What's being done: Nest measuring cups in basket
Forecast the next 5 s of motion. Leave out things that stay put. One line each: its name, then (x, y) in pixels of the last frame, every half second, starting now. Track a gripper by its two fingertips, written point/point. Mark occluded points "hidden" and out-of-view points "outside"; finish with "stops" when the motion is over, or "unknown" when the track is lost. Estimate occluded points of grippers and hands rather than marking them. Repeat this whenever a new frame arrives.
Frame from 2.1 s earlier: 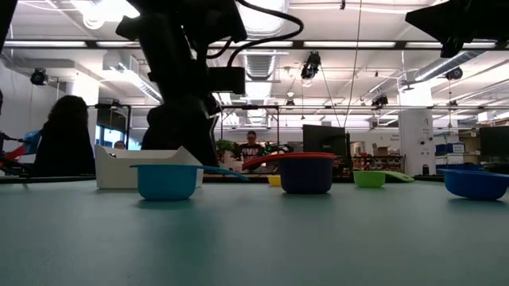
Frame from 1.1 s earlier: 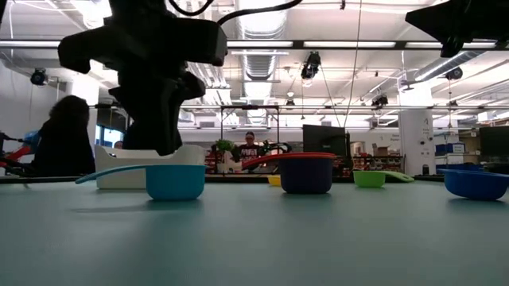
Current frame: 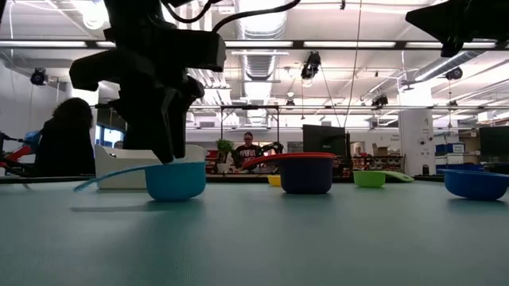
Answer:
turquoise measuring cup: (166, 180) (169, 180) (169, 180) (200, 143) (254, 113) (284, 112) (291, 126) (298, 139) (299, 155) (298, 164) (298, 164)
left gripper: (165, 164)/(181, 158) (173, 166)/(187, 162) (173, 176)/(182, 171) (196, 138)/(202, 133) (248, 108)/(253, 103) (279, 106)/(283, 101) (286, 120)/(290, 115) (292, 133)/(297, 128) (299, 129)/(305, 124) (307, 115)/(314, 111) (308, 95)/(314, 89)

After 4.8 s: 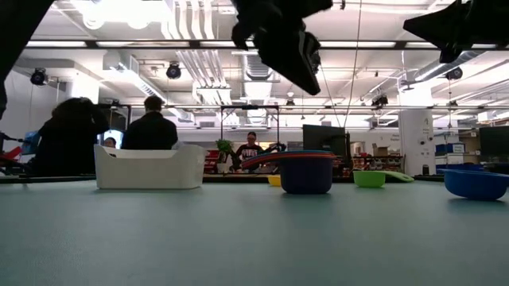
left gripper: (313, 96)/(320, 91) (299, 92)/(305, 87) (261, 67)/(266, 61) (238, 51)/(241, 45) (231, 44)/(234, 38) (225, 36)/(228, 30) (220, 34)/(223, 29) stops
right gripper: (402, 28)/(405, 22) (402, 29)/(405, 23) (392, 48)/(394, 42) (383, 67)/(385, 61) (383, 74)/(382, 69) (396, 107)/(393, 102) (393, 136)/(389, 132) (381, 148)/(377, 144) (378, 157)/(381, 154) (379, 163)/(393, 163) (380, 170)/(402, 171)

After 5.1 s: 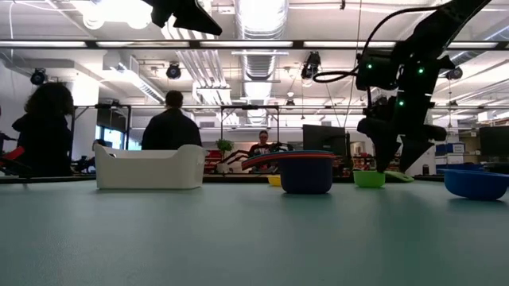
green measuring cup: (375, 178) (376, 178) (367, 164) (334, 109) (317, 80) (308, 70) (302, 65) (297, 62) (296, 60) (297, 59) (291, 54)
left gripper: (219, 36)/(222, 31) (219, 36)/(222, 31) (221, 34)/(224, 29) (231, 36)/(235, 32) (246, 43)/(250, 37) (260, 53)/(268, 43) (275, 66)/(290, 52) (282, 66)/(296, 53) (286, 61)/(294, 54) (286, 61)/(293, 56) (280, 63)/(285, 57)
right gripper: (380, 172)/(402, 172) (384, 181)/(393, 175) (376, 166)/(383, 160) (344, 116)/(344, 111) (328, 93)/(325, 88) (318, 90)/(315, 85) (310, 87)/(308, 82) (305, 87)/(303, 82) (303, 87)/(301, 83) (299, 88)/(297, 83) (291, 88)/(289, 83)

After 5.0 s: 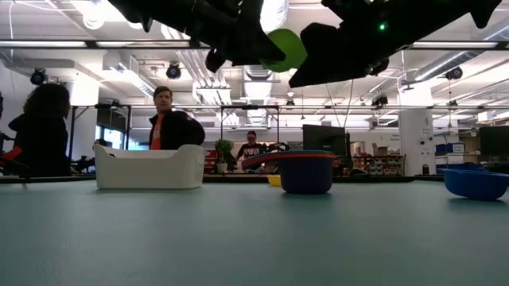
green measuring cup: (291, 54) (251, 65) (251, 69) (270, 68) (282, 65) (285, 63) (286, 63) (289, 62) (272, 99) (251, 146) (234, 184)
left gripper: (280, 63)/(285, 57) (250, 66)/(254, 61) (251, 69)/(256, 64) (269, 69)/(275, 64) (280, 65)/(286, 60) (283, 63)/(289, 58) (281, 56)/(286, 51) (272, 37)/(278, 30) (251, 67)/(257, 61) (227, 110)/(233, 105) (205, 142)/(213, 138)
right gripper: (291, 88)/(289, 83) (306, 79)/(291, 71) (302, 58)/(290, 36) (299, 52)/(288, 30) (297, 55)/(286, 37) (297, 57)/(285, 43) (296, 56)/(287, 46) (296, 56)/(288, 49) (301, 64)/(294, 58) (306, 75)/(301, 69) (311, 83)/(307, 78)

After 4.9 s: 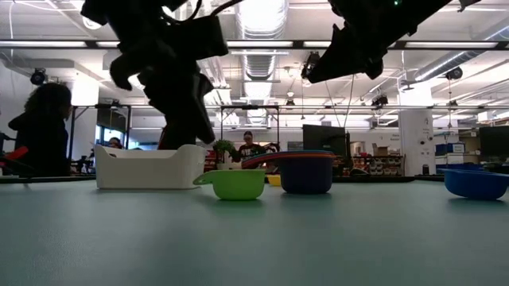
green measuring cup: (234, 184) (234, 184) (234, 184) (235, 182) (236, 180) (257, 148) (286, 111) (292, 137) (297, 160) stops
left gripper: (208, 144)/(214, 140) (202, 153)/(227, 150) (203, 169)/(237, 164) (205, 179)/(232, 171) (206, 187)/(223, 177) (230, 163)/(239, 154) (262, 129)/(267, 123) (267, 139)/(272, 134) (271, 145)/(277, 141) (272, 132)/(277, 128) (261, 103)/(265, 98)
right gripper: (311, 83)/(307, 78) (312, 82)/(308, 76) (314, 82)/(310, 77) (315, 83)/(311, 78) (315, 83)/(311, 78) (318, 78)/(314, 73) (322, 66)/(319, 60) (326, 62)/(322, 56) (328, 65)/(324, 58) (338, 71)/(334, 65) (383, 100)/(384, 95)

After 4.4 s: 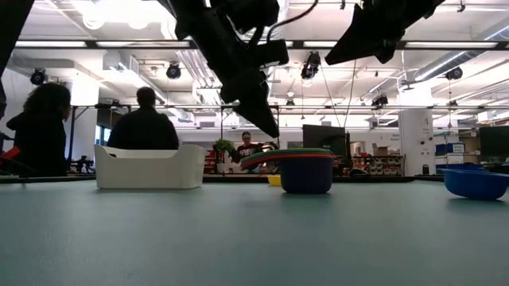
blue measuring cup: (479, 184) (479, 184) (479, 184) (479, 184) (479, 184) (479, 184) (463, 178) (436, 168) (395, 122) (345, 51) (312, 7)
left gripper: (274, 138)/(279, 134) (263, 109)/(267, 104) (252, 80)/(256, 74) (244, 56)/(247, 50) (244, 56)/(247, 50) (243, 56)/(247, 50) (243, 56)/(247, 50) (243, 56)/(247, 50) (243, 49)/(248, 38) (243, 37)/(250, 18) (249, 30)/(258, 7)
right gripper: (328, 65)/(324, 59) (374, 94)/(374, 89) (420, 122)/(424, 120) (457, 150)/(464, 149) (453, 165)/(462, 165) (450, 177)/(460, 175) (448, 177)/(457, 174) (446, 167)/(451, 166) outside outside outside

